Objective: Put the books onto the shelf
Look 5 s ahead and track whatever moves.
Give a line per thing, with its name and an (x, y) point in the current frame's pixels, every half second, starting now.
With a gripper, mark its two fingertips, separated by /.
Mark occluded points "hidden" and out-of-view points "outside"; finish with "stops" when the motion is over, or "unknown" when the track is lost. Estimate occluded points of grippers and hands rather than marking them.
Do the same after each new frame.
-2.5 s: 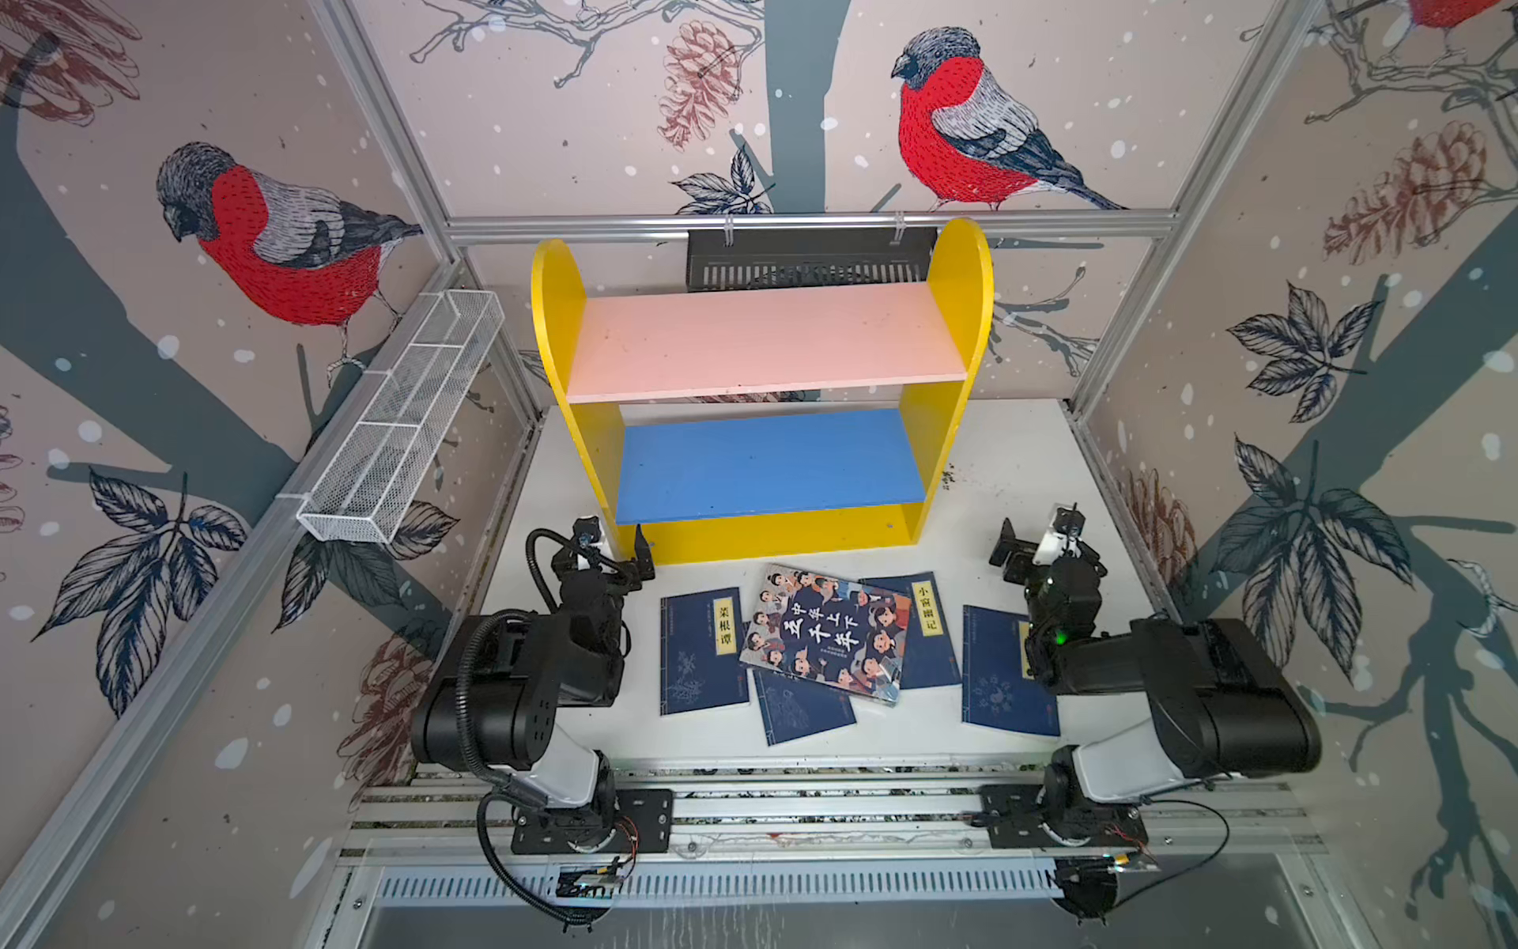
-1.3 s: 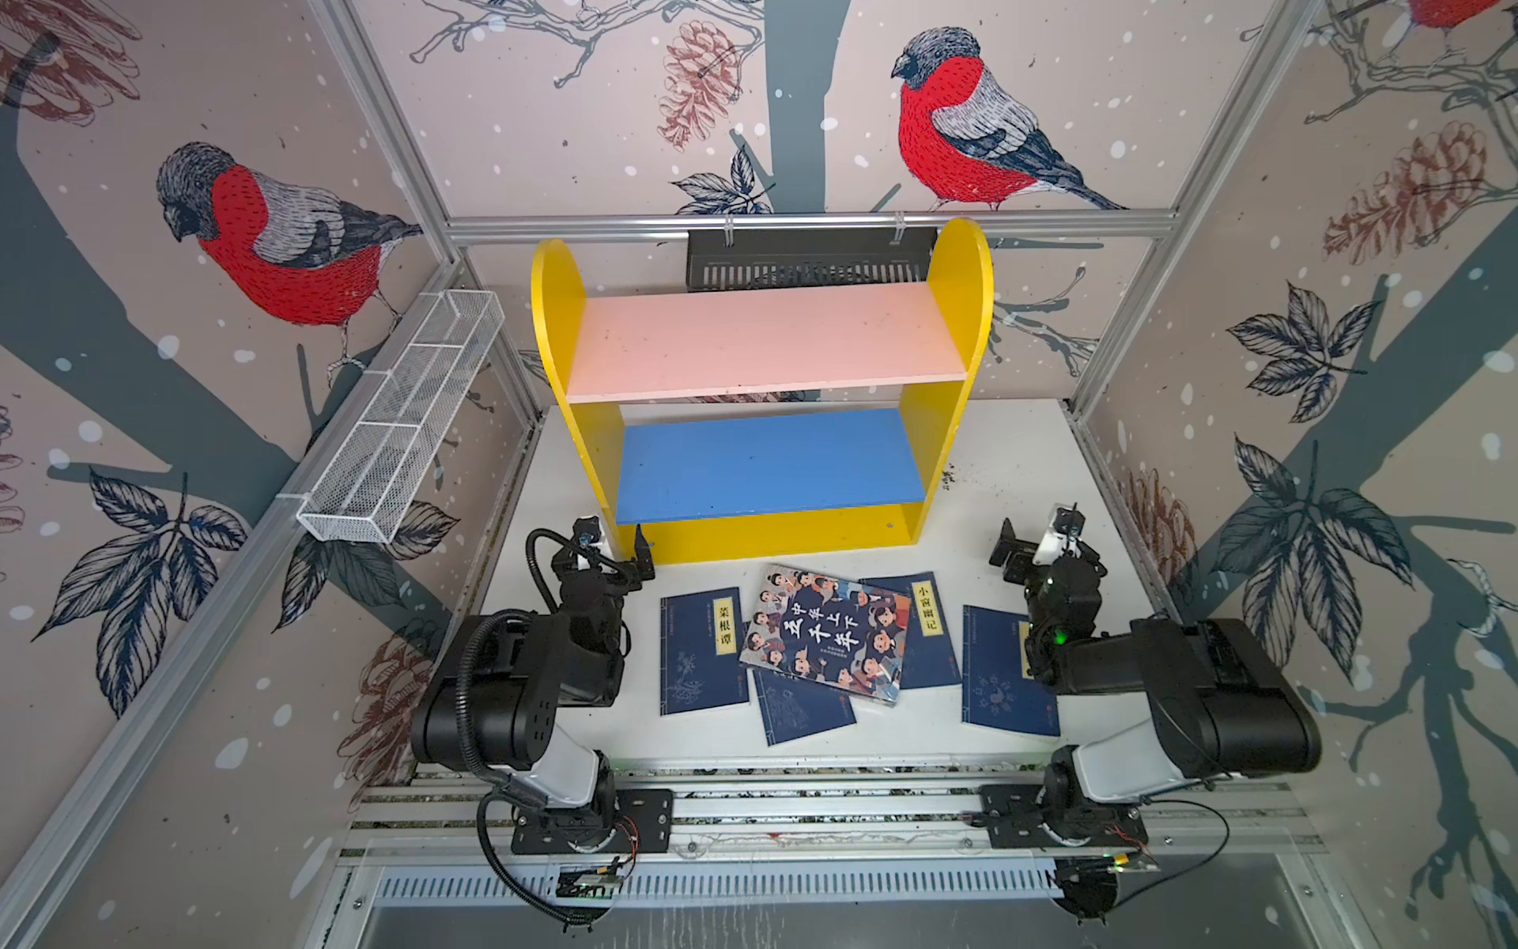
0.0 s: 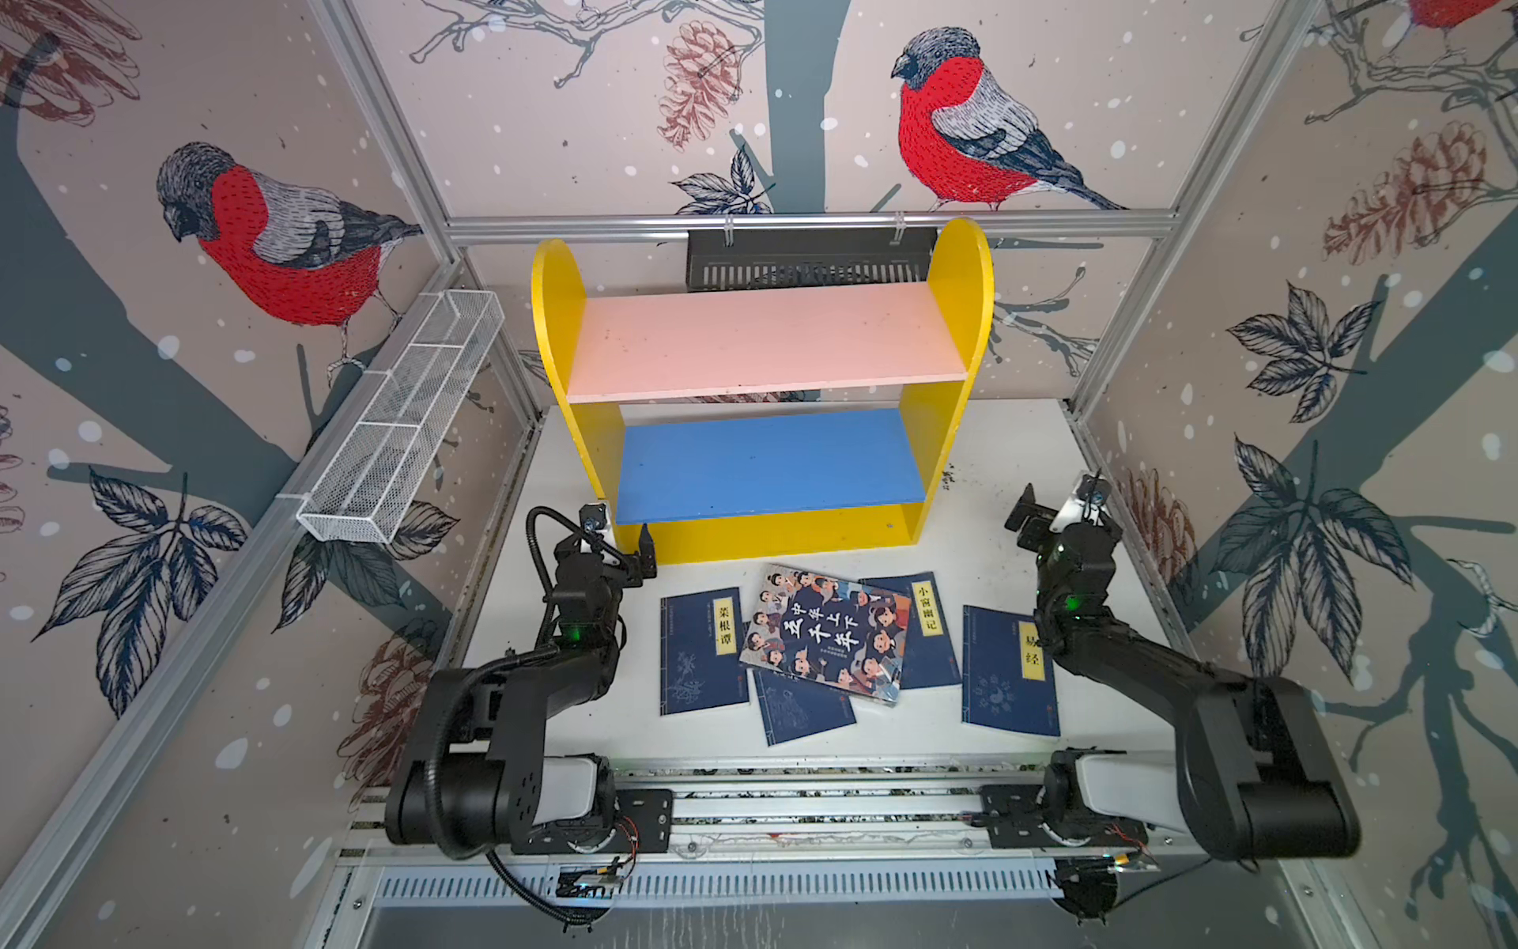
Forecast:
yellow shelf with pink and blue boards: (766, 406) (792, 401) (830, 394) (830, 394) (830, 394) (830, 394) (828, 396) (823, 397) stops
robot's left gripper: (586, 528)/(643, 525) (624, 506)/(681, 517) (656, 537)/(708, 550) (634, 525)/(692, 537) (610, 503)/(673, 506) (606, 493)/(668, 491) (598, 482)/(660, 476) (590, 478)/(653, 472) (558, 479)/(624, 465) (603, 505)/(666, 510) (722, 563)/(761, 588)
robot's right gripper: (1029, 486)/(1089, 504) (993, 516)/(1042, 544) (939, 564)/(988, 587) (932, 561)/(982, 580) (930, 560)/(979, 576) (927, 561)/(974, 577) (926, 560)/(973, 576) (925, 559)/(971, 574) (924, 558)/(969, 572) (924, 578)/(970, 596) (912, 631)/(953, 655)

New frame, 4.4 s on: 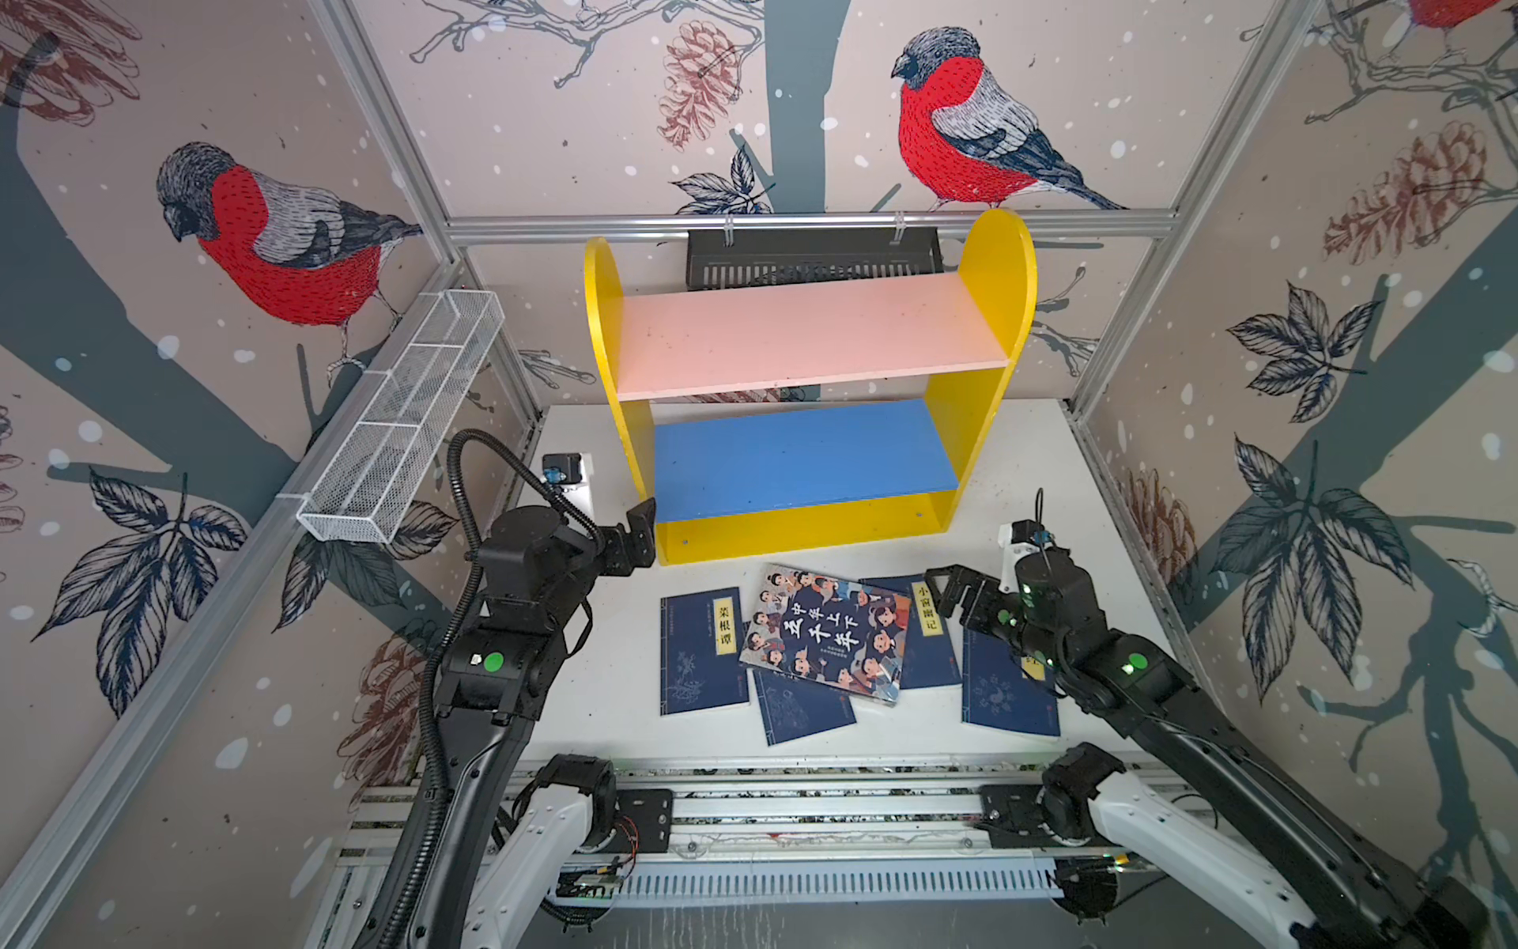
robot's left gripper: (585, 500)/(650, 500) (709, 554)/(751, 577) (749, 610)/(790, 634) (735, 635)/(782, 645) (746, 656)/(787, 660) (763, 660)/(799, 666) (758, 619)/(798, 634) (755, 607)/(796, 621) (767, 635)/(803, 645) (773, 606)/(809, 620) (770, 582)/(807, 604)
robot's right gripper: (926, 572)/(973, 590) (914, 628)/(955, 651) (901, 644)/(939, 670) (888, 667)/(923, 694) (882, 684)/(913, 712) (885, 673)/(910, 704) (896, 656)/(910, 688) (898, 653)/(911, 686) stops

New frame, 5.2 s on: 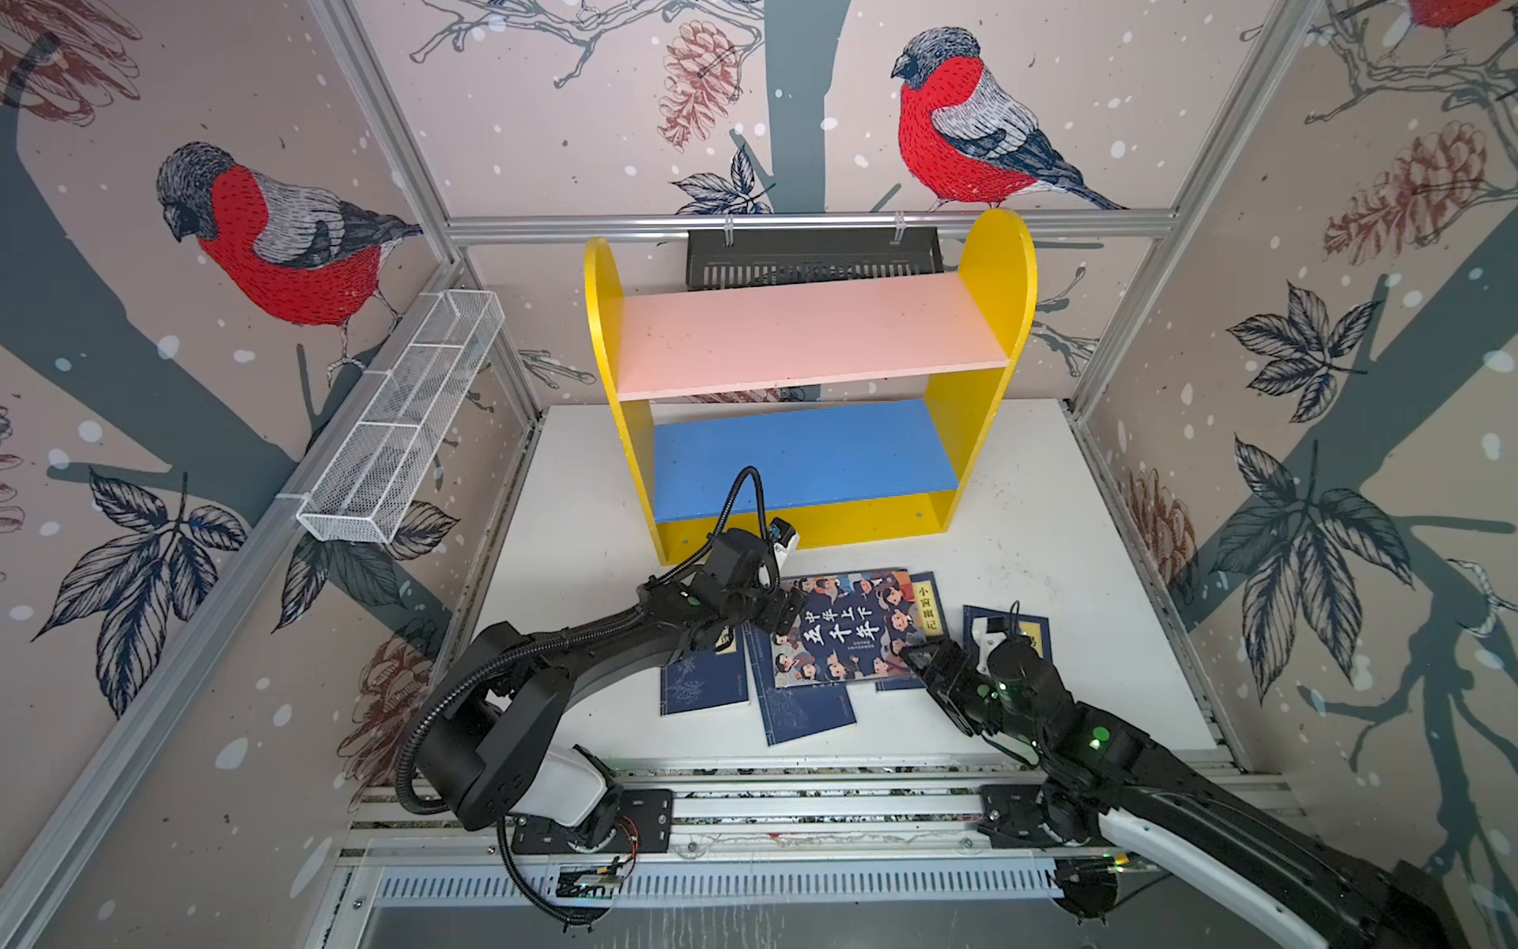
large illustrated book: (844, 626) (847, 626) (847, 626) (849, 628) (860, 637) (869, 641) (870, 645) (873, 644) (877, 640) (879, 628) (876, 603)
robot's left gripper: (770, 577)/(806, 600) (776, 568)/(812, 594) (784, 571)/(818, 595) (795, 579)/(825, 601) (805, 589)/(832, 611) (809, 612)/(833, 634) (814, 622)/(836, 645) (819, 628)/(841, 650) (822, 633)/(843, 655) (821, 618)/(845, 642) (813, 576)/(839, 609)
robot's right gripper: (899, 651)/(922, 685) (894, 662)/(918, 696) (889, 668)/(912, 701) (886, 663)/(907, 695) (887, 656)/(906, 689) (883, 654)/(903, 687) (878, 654)/(898, 685) (876, 655)/(892, 680) (876, 655)/(887, 669) (884, 645)/(889, 653) (895, 641)/(900, 648)

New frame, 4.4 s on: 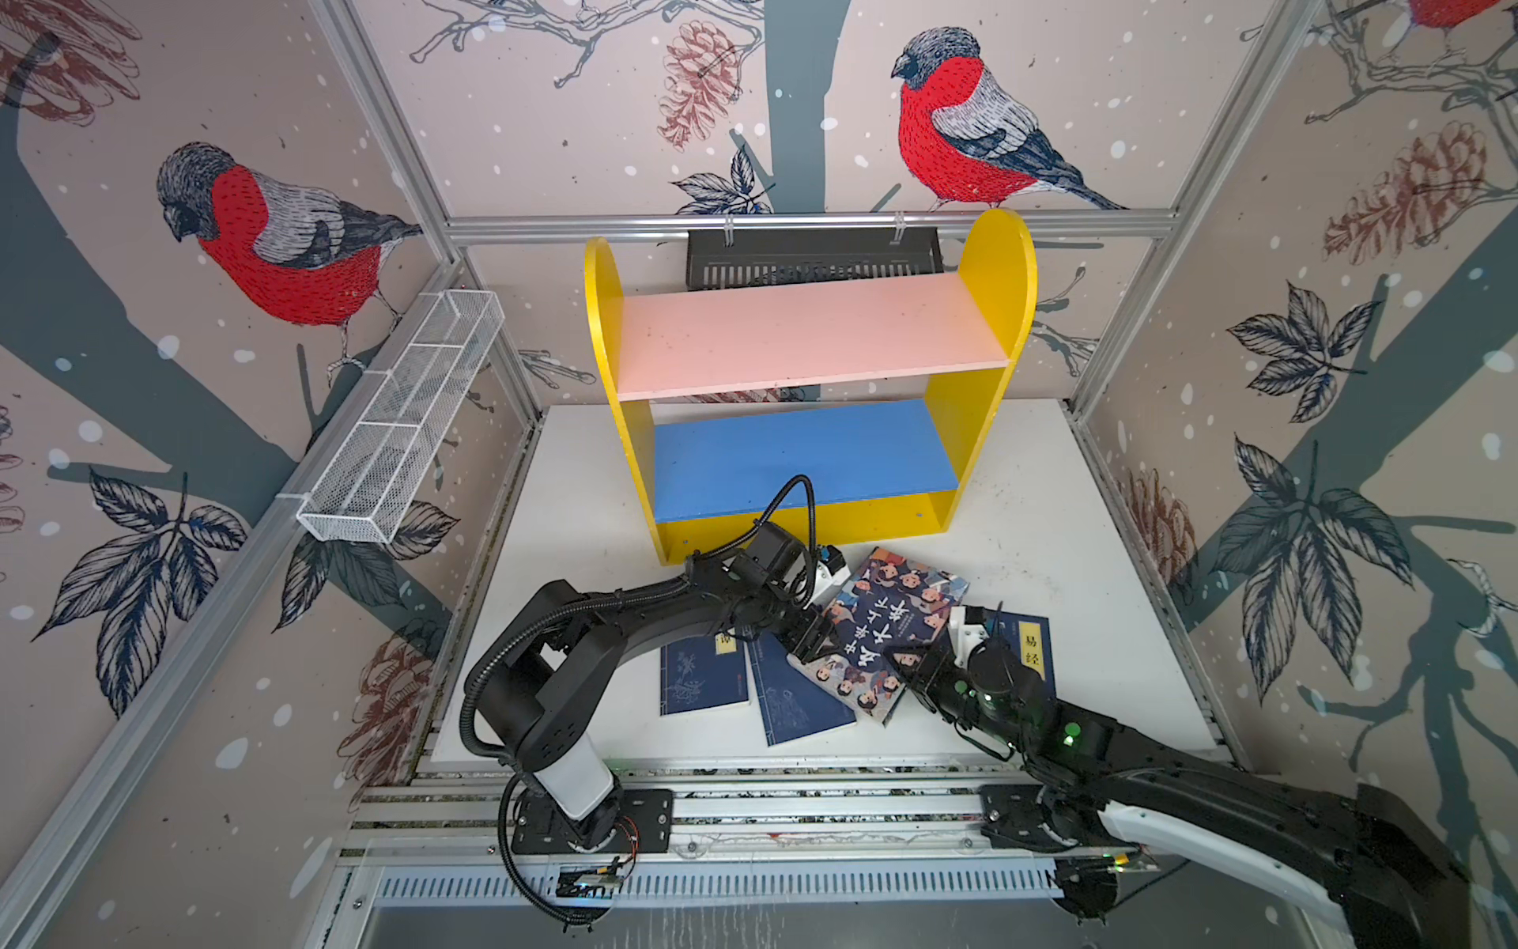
large illustrated book: (880, 633) (876, 608) (873, 582) (862, 546) (863, 460) (873, 377) (890, 328) (905, 322) (913, 319) (911, 326) (900, 334)
robot's left gripper: (820, 626)/(843, 650) (817, 582)/(843, 614) (785, 529)/(814, 563) (729, 476)/(763, 508) (715, 470)/(747, 498) (712, 480)/(741, 505) (715, 462)/(744, 482) (711, 441)/(742, 457) (717, 436)/(748, 451) (730, 394)/(763, 398) (774, 383)/(804, 382)
robot's right gripper: (881, 650)/(887, 658) (894, 642)/(899, 650) (886, 617)/(893, 622) (881, 573)/(888, 574) (887, 498)/(893, 497) (885, 414)/(889, 418) (888, 365)/(889, 374) (905, 348)/(903, 359) (891, 343)/(888, 357) (900, 340)/(898, 355) (887, 350)/(885, 365)

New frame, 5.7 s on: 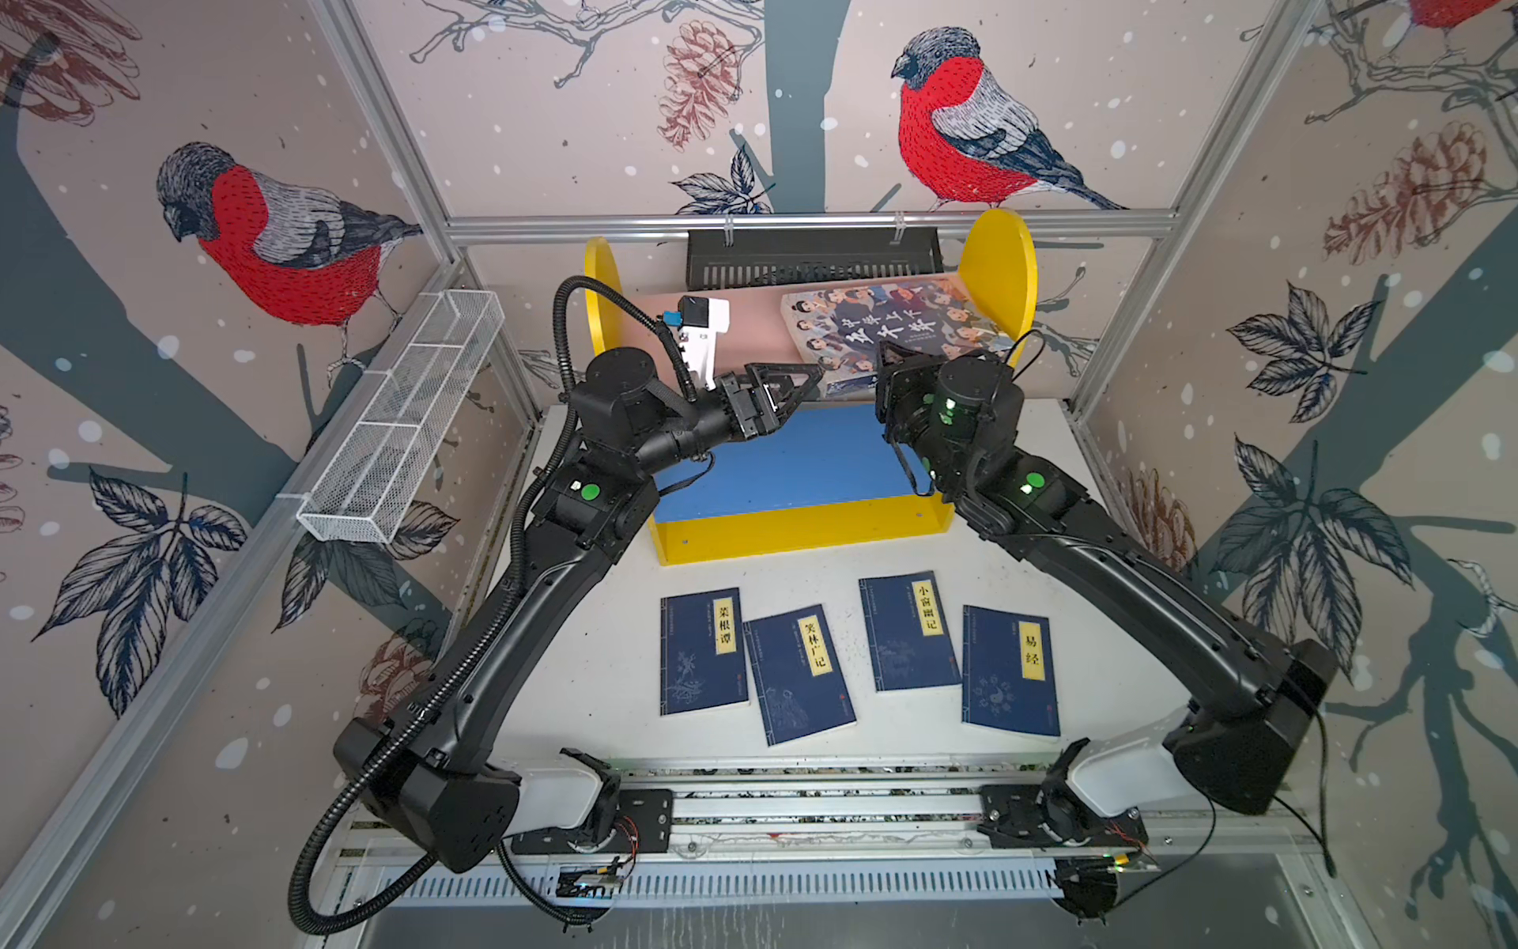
robot's left gripper: (792, 380)/(818, 371) (811, 387)/(835, 372) (835, 378)/(854, 362) (833, 365)/(853, 351) (815, 360)/(839, 350) (805, 364)/(829, 355) (800, 362)/(828, 359) (775, 361)/(812, 372) (774, 372)/(811, 384) stops
robot's right gripper: (884, 343)/(881, 358) (883, 337)/(879, 360) (890, 328)/(884, 361) (891, 338)/(883, 378) (883, 353)/(876, 386) (870, 362)/(867, 381) (879, 357)/(873, 388) (896, 376)/(891, 400) (890, 376)/(889, 384) stops

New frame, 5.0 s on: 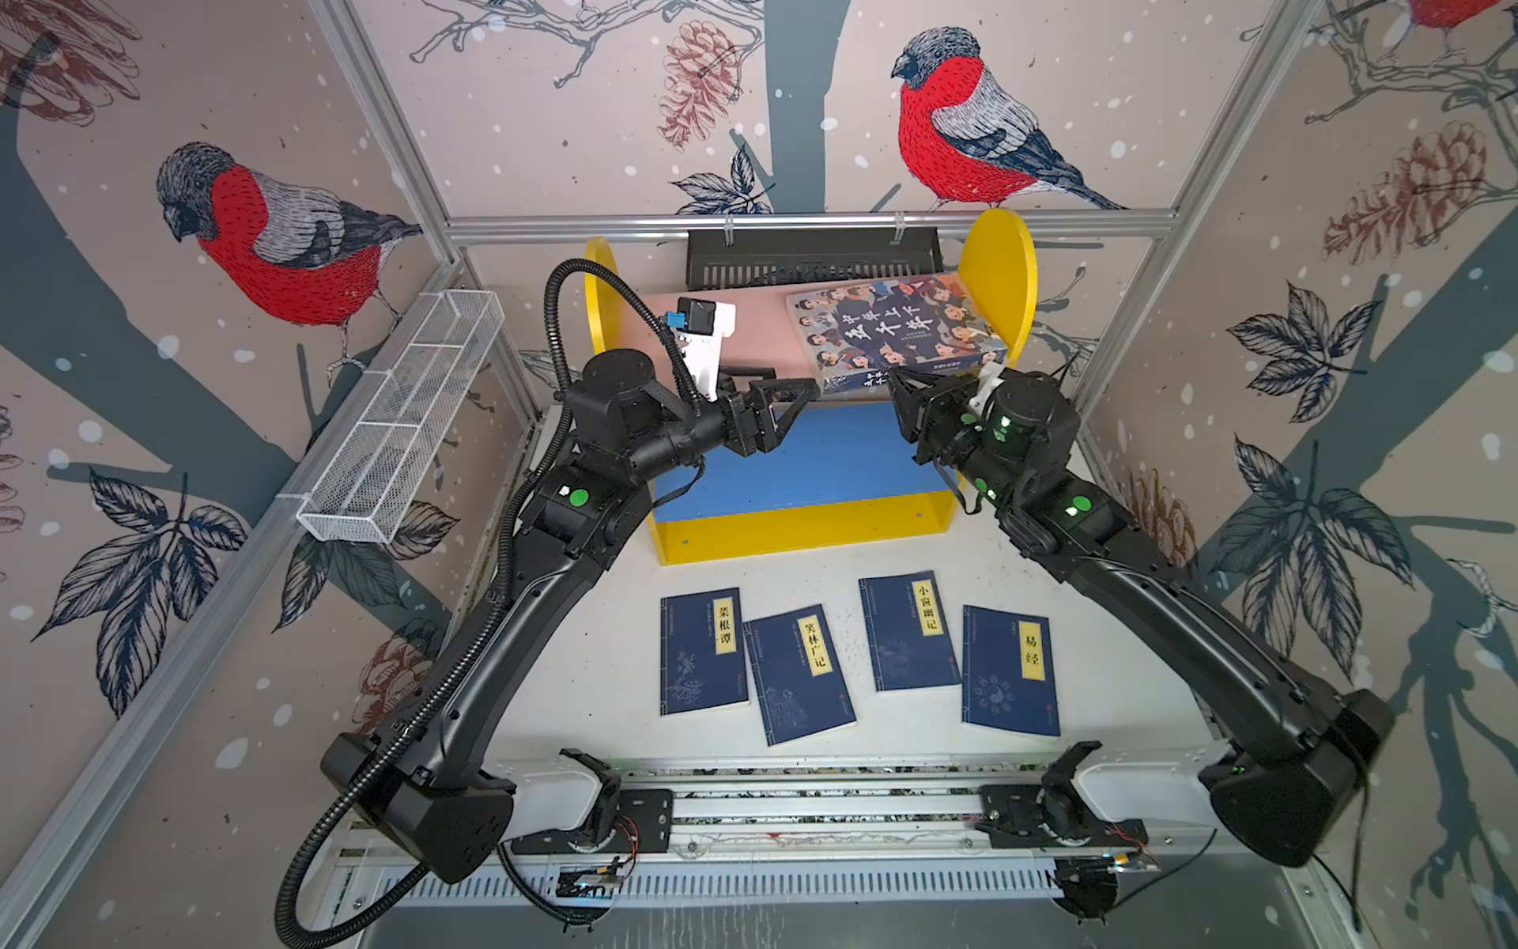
robot's left gripper: (776, 372)/(813, 384) (776, 372)/(813, 383) (775, 372)/(812, 385) (776, 372)/(813, 385) (765, 368)/(805, 386) (748, 368)/(790, 384) (740, 368)/(783, 381) (740, 372)/(783, 384) (740, 374)/(783, 386) (739, 375)/(781, 387) (741, 383)/(783, 400)
robot's right gripper: (895, 370)/(893, 380) (903, 367)/(901, 377) (905, 362)/(903, 372) (902, 362)/(900, 373) (895, 364)/(892, 376) (840, 378)/(839, 389) (823, 368)/(822, 378) (827, 364)/(826, 375) (839, 366)/(838, 377) (841, 365)/(840, 376) (905, 367)/(903, 378)

